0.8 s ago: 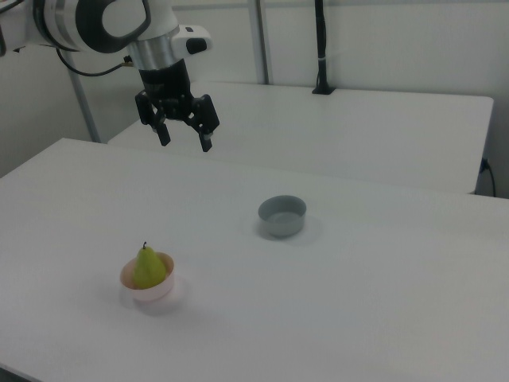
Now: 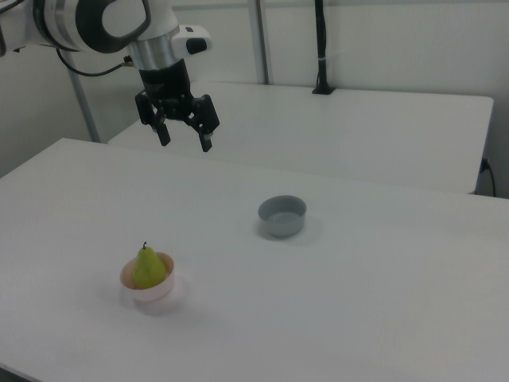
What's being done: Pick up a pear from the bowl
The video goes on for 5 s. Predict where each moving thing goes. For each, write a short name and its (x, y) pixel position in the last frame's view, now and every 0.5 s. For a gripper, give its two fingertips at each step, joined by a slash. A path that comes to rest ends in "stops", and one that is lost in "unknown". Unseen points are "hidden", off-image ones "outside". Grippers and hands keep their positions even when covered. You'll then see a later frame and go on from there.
green pear: (149, 270) (149, 270) (149, 270) (149, 270) (149, 270) (150, 270) (151, 269) (146, 246) (142, 215) (150, 163) (203, 172)
gripper: (207, 149)/(169, 144) (205, 155)/(162, 154) (199, 171)/(152, 173) (183, 209)/(137, 211) (168, 236)/(127, 237) (165, 260)/(127, 260) (159, 266)/(139, 266) (154, 260)/(133, 260) (150, 210)/(127, 210) (156, 158)/(133, 157) (197, 158)/(174, 157)

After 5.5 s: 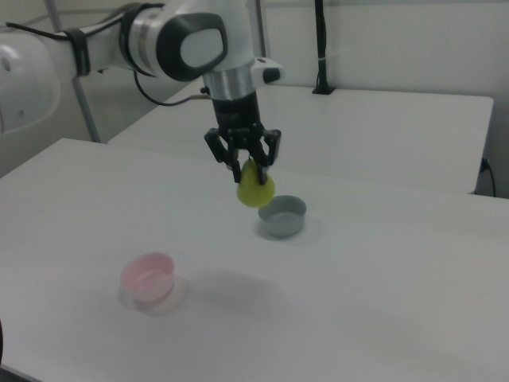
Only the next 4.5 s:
green pear: (255, 185) (283, 224) (310, 263) (320, 276) stops
gripper: (262, 182)/(240, 180) (299, 233)/(278, 230) (322, 269)/(300, 264) (331, 276)/(309, 272) (339, 269)/(303, 262) (316, 220)/(274, 214) (248, 171)/(211, 163) (198, 153)/(165, 143) stops

